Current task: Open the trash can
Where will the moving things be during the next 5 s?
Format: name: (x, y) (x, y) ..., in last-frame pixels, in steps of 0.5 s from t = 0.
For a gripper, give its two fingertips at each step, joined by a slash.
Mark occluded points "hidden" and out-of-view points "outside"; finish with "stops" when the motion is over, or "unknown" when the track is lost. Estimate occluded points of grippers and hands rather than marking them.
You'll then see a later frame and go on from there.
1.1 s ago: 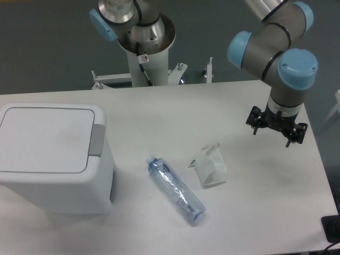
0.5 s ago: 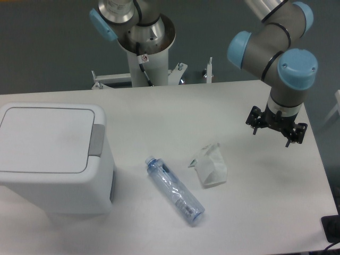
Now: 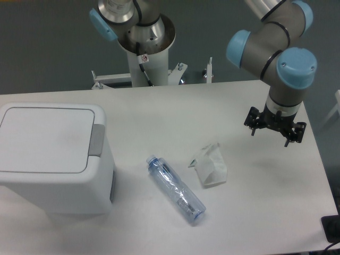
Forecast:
white trash can lid: (46, 140) (46, 140) (46, 140) (46, 140) (46, 140) (46, 140) (46, 140) (40, 138) (25, 134) (9, 130) (7, 129)
gripper: (287, 143)/(256, 133) (268, 152)/(236, 148) (243, 171)/(211, 167) (217, 174)/(184, 169) (188, 166)/(151, 159) (155, 159)/(117, 148) (142, 157)/(104, 145) (140, 157)/(103, 145) (138, 157)/(101, 145) (138, 155)/(101, 143) (190, 154)/(151, 146)

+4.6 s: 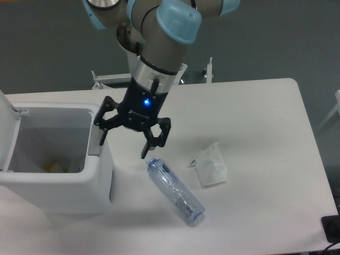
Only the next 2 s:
gripper: (140, 155)/(103, 143) (196, 153)/(158, 145) (257, 150)/(221, 145) (283, 143)/(250, 140) (289, 138)/(257, 129)

